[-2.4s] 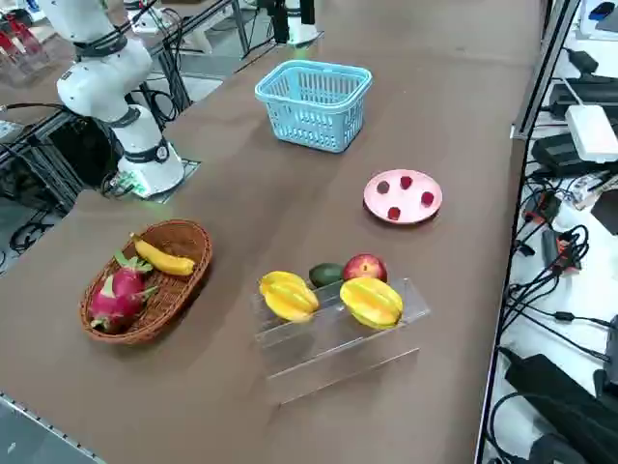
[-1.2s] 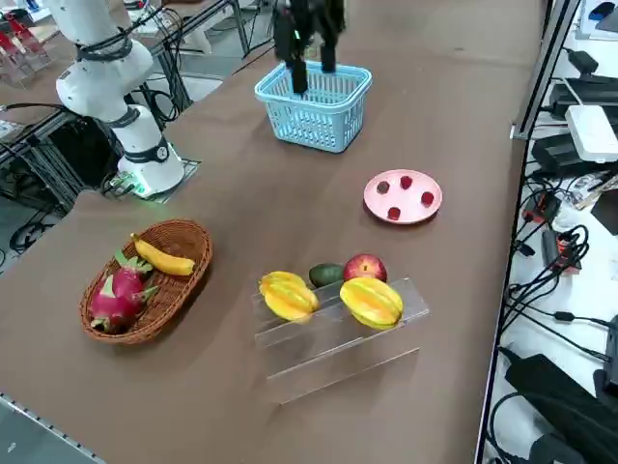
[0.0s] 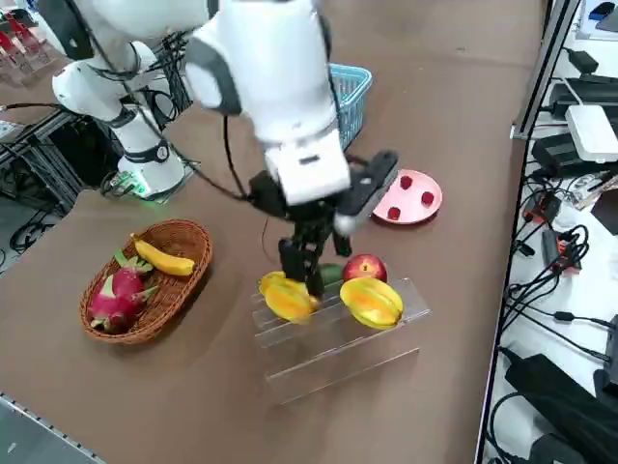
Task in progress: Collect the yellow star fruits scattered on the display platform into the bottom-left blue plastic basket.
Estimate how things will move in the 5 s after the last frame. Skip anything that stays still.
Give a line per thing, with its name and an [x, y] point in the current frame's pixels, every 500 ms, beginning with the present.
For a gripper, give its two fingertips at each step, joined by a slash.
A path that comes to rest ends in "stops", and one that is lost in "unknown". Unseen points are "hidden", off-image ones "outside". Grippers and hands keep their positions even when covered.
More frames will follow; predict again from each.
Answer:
yellow star fruit: [372, 303] [372, 303] [372, 303] [372, 303] [373, 303] [374, 303] [375, 305] [365, 292] [342, 222] [315, 109] [312, 95]
gripper: [315, 293]/[344, 254] [335, 309]/[361, 268] [350, 308]/[375, 266] [352, 313]/[376, 271] [355, 318]/[378, 277] [365, 313]/[379, 288] [372, 304]/[377, 295] [367, 299]/[372, 291] [336, 232]/[341, 224] [314, 105]/[319, 99] [310, 58]/[314, 55]

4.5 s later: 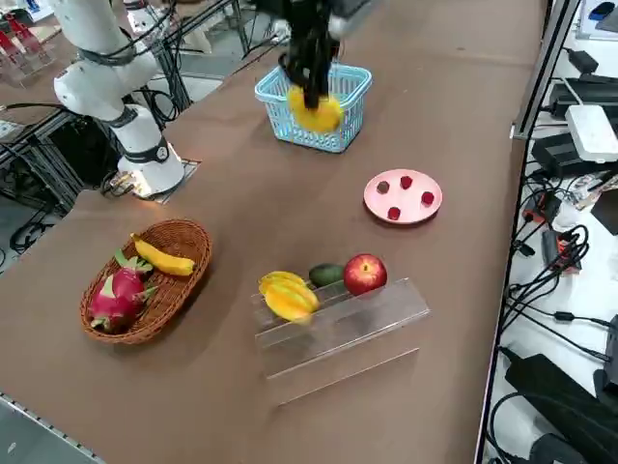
yellow star fruit: [315, 109] [312, 95] [309, 80] [313, 90] [323, 117] stops
gripper: [314, 105]/[319, 99] [310, 58]/[314, 55] [307, 60]/[310, 58] [307, 71]/[317, 65] [312, 54]/[336, 41] [268, 146]/[297, 123] [239, 249]/[268, 216] [245, 297]/[272, 261] [265, 307]/[290, 270] [277, 310]/[302, 273] [284, 308]/[308, 272]

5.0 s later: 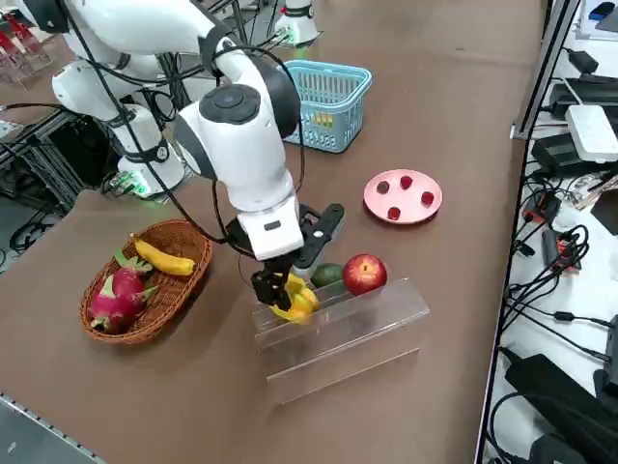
yellow star fruit: [294, 301] [294, 300] [294, 299] [294, 299] [300, 233] [307, 167] [314, 101] [312, 84] [310, 68] [311, 87] [312, 106]
gripper: [284, 308]/[308, 272] [285, 310]/[307, 275] [290, 308]/[306, 284] [300, 302]/[304, 295] [293, 289]/[298, 281] [290, 238]/[294, 232] [320, 99]/[325, 96] [323, 43]/[328, 42] [316, 67]/[320, 66] [305, 67]/[322, 62] [298, 65]/[323, 56]

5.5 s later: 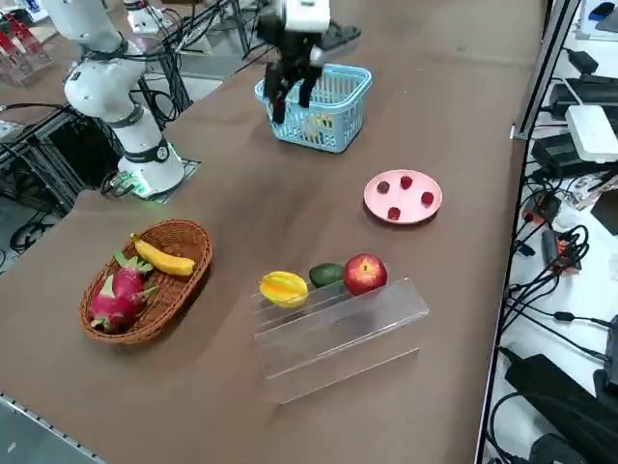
yellow star fruit: [283, 289] [283, 289] [283, 289] [283, 289] [283, 289] [283, 289] [283, 289] [282, 290] [280, 290] [279, 279] [277, 232]
gripper: [276, 126]/[303, 110] [246, 222]/[274, 195] [235, 291]/[262, 260] [245, 291]/[270, 260] [254, 292]/[278, 261] [255, 294]/[279, 264] [259, 299]/[282, 269] [264, 298]/[284, 272] [272, 295]/[281, 282] [275, 291]/[280, 283] [269, 276]/[274, 268]

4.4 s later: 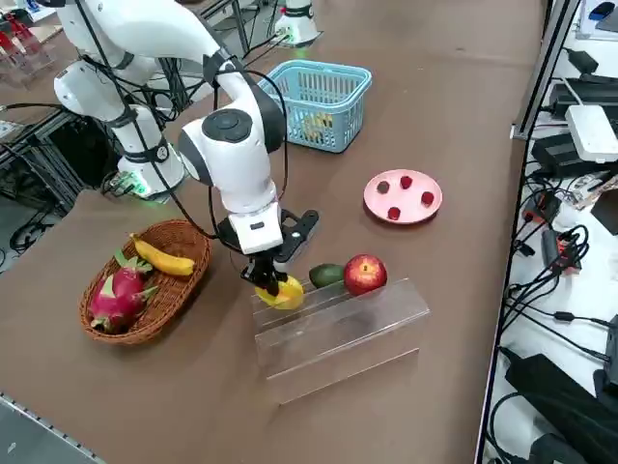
yellow star fruit: [279, 291] [277, 244] [276, 197] [294, 118] [310, 84] [317, 106] [323, 129] stops
gripper: [275, 291]/[280, 283] [273, 285]/[278, 277] [265, 211]/[272, 205] [297, 96]/[303, 92] [311, 68]/[317, 66] [308, 79]/[324, 74] [302, 59]/[330, 50] [266, 54]/[296, 35] [223, 40]/[251, 17] [245, 37]/[269, 16] [261, 31]/[281, 13]

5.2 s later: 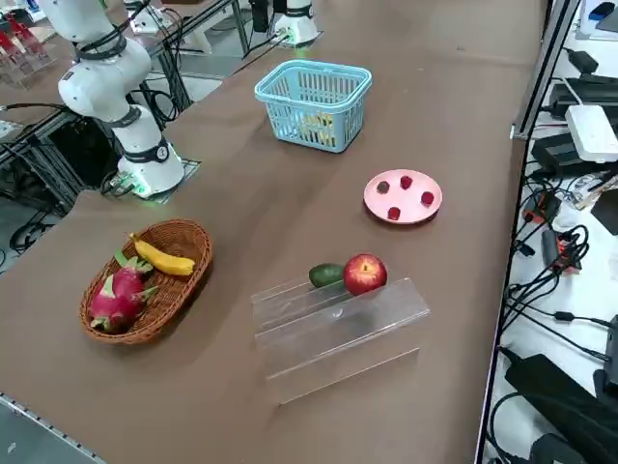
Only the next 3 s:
gripper: [260, 31]/[281, 13] [259, 32]/[280, 14] [274, 30]/[292, 11] [284, 22]/[300, 4] [278, 14]/outside [284, 10]/outside [287, 29]/[308, 11]

